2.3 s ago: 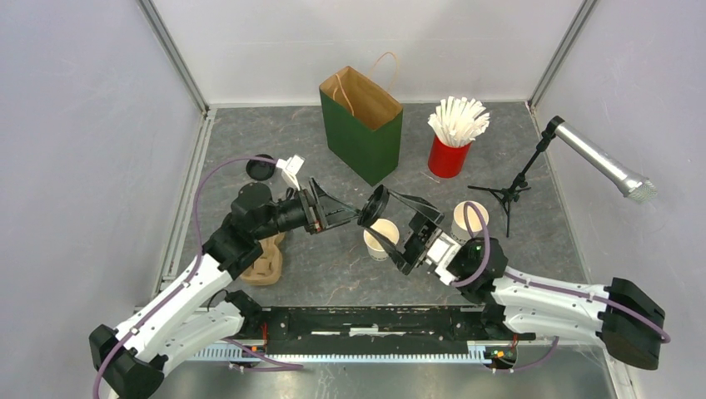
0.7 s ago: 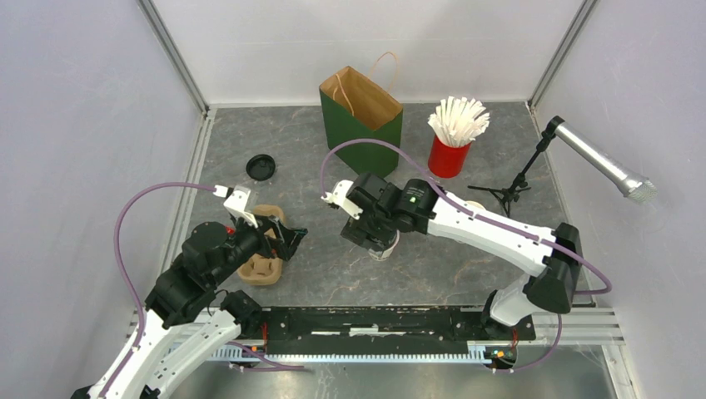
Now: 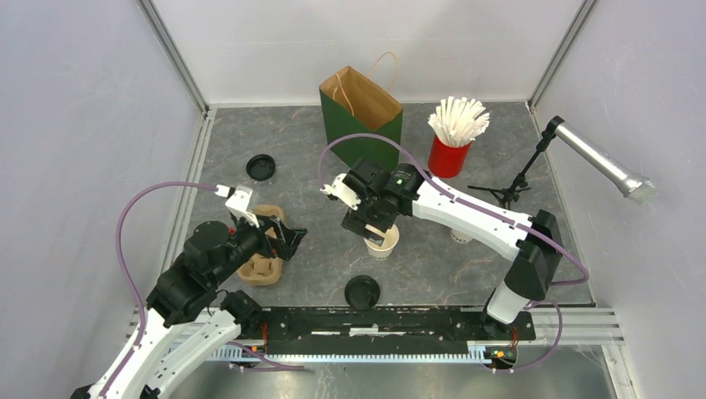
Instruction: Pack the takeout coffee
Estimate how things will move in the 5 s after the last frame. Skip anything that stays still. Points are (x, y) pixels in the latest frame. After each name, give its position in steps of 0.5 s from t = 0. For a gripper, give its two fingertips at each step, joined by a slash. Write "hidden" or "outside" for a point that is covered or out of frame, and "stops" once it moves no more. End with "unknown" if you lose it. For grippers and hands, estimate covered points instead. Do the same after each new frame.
black cup lid: (362, 292) (360, 295) (360, 295) (360, 295) (364, 271) (369, 241) (379, 224) (389, 224) stops
robot's left gripper: (277, 218)/(304, 227) (295, 227)/(315, 234) (338, 270)/(352, 276) (344, 280)/(353, 284) (348, 281)/(348, 281) (349, 238)/(349, 238) (370, 222)/(370, 222) (380, 224)/(380, 224) (379, 226)/(379, 226) stops
robot's right gripper: (374, 238)/(386, 212) (383, 240)/(399, 219) (400, 220)/(427, 196) (410, 219)/(438, 195) (404, 227)/(431, 203) (385, 246)/(403, 210) (389, 251)/(411, 211) (382, 247)/(406, 208) stops

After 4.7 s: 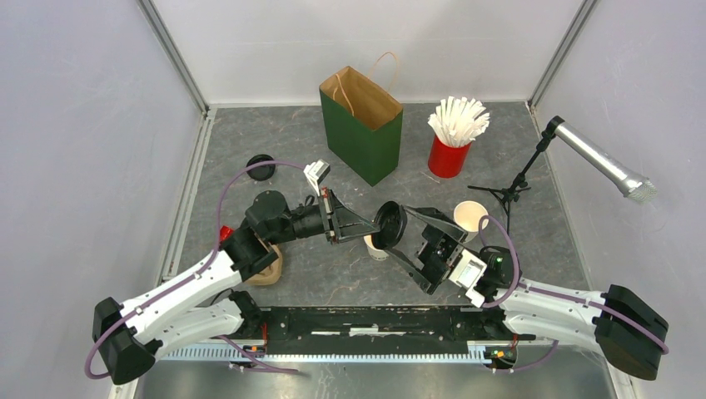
black cup lid: (388, 225) (394, 219) (393, 204) (385, 201) (381, 223) (380, 231) stops
robot's left gripper: (379, 227)/(379, 227) (373, 231)/(376, 227) (328, 210)/(350, 205) (278, 201)/(308, 200) (265, 212)/(295, 213) (261, 212)/(292, 214) (261, 212)/(292, 214) (261, 212)/(292, 214) (261, 212)/(292, 214) (261, 212)/(292, 214) (278, 215)/(307, 219)
robot's right gripper: (379, 244)/(400, 209) (382, 242)/(404, 207) (381, 216)/(402, 186) (383, 219)/(401, 193) (380, 237)/(393, 211) (376, 239)/(388, 212) (378, 243)/(389, 216) (378, 244)/(389, 217) (378, 244)/(389, 216) (375, 246)/(387, 217) (382, 224)/(395, 203)

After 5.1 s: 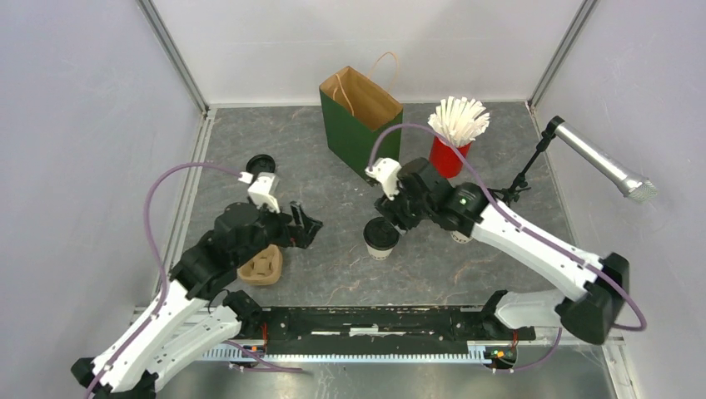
robot's left gripper: (293, 217)/(320, 222) (338, 223)/(359, 223) (348, 225)/(368, 223) (356, 230)/(372, 230) (360, 232)/(369, 232) (363, 231)/(373, 230) (368, 232)/(377, 231) stops
robot's right gripper: (388, 223)/(400, 207) (382, 223)/(396, 210) (379, 225)/(393, 211) (379, 232)/(391, 219) (380, 233)/(392, 221) (382, 232)/(392, 223) (382, 232)/(394, 221) (387, 216)/(396, 209) (387, 217)/(392, 213) (390, 222)/(395, 218) (394, 225)/(398, 222)

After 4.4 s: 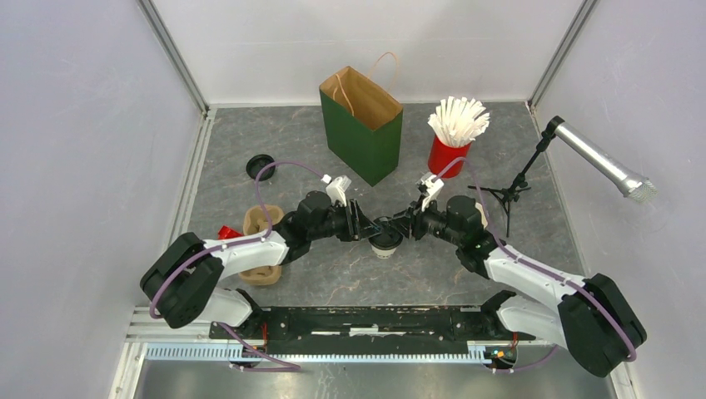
robot's left gripper: (371, 230)/(379, 230) (372, 230)/(380, 230) (368, 230)/(376, 229) (373, 230)/(380, 229) (375, 230)/(382, 230) (377, 230)/(384, 230) (379, 227)/(386, 226) (374, 242)/(383, 242) (362, 250)/(380, 250) (354, 245)/(372, 246) (352, 236)/(366, 235)
robot's right gripper: (389, 221)/(394, 217) (393, 225)/(397, 222) (390, 219)/(399, 213) (402, 216)/(409, 212) (408, 223)/(414, 221) (407, 229)/(412, 227) (410, 228)/(415, 226) (403, 229)/(412, 225) (403, 224)/(419, 218) (391, 249)/(405, 242) (386, 245)/(401, 239)

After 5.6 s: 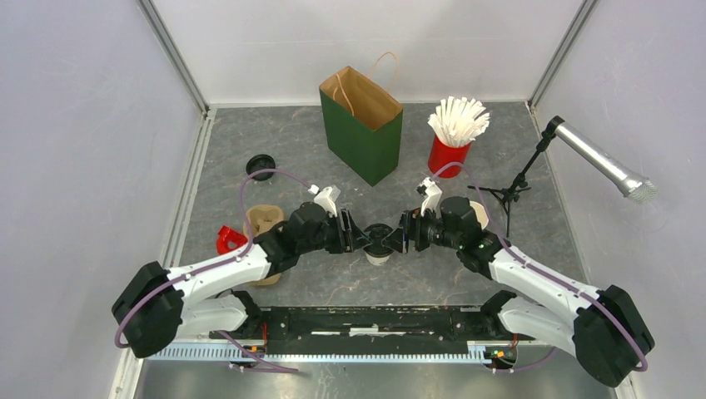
robot's left gripper: (358, 241)/(370, 240) (361, 239)/(368, 239) (359, 240)/(368, 239) (348, 226)/(356, 224) (354, 238)/(361, 236) (357, 238)/(361, 237) (358, 240)/(361, 239) (356, 233)/(364, 231) stops
robot's right gripper: (382, 241)/(399, 234) (382, 240)/(393, 235) (382, 239)/(390, 234) (381, 239)/(388, 234) (380, 238)/(388, 233) (381, 239)/(388, 234) (382, 239)/(389, 234) (378, 236)/(387, 230) (383, 230)/(397, 225) (390, 226)/(400, 222) (391, 229)/(399, 226)

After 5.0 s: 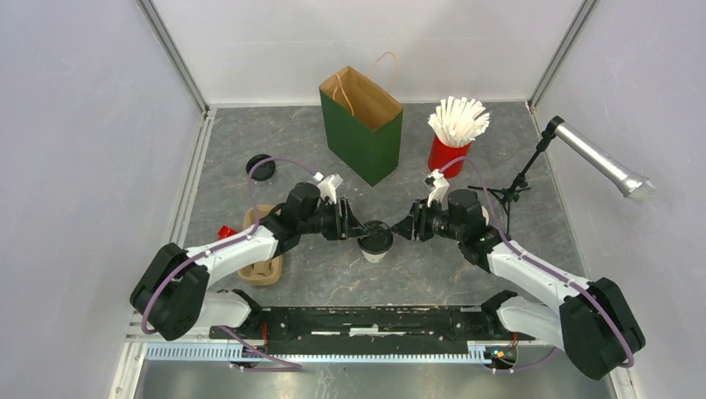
robot's left gripper: (358, 232)/(367, 232) (361, 233)/(369, 234) (357, 240)/(369, 239) (353, 236)/(365, 235) (345, 238)/(354, 236) (352, 243)/(358, 241) (355, 246)/(360, 243) (354, 239)/(356, 238) (356, 236)/(360, 234) (328, 202)/(345, 202) (290, 221)/(316, 228)
robot's right gripper: (391, 229)/(399, 226) (393, 232)/(401, 229) (389, 221)/(400, 217) (385, 224)/(394, 218) (370, 233)/(373, 230) (370, 237)/(373, 234) (370, 237)/(373, 234) (370, 239)/(373, 236) (368, 238)/(371, 235) (362, 226)/(380, 210) (369, 233)/(391, 211)

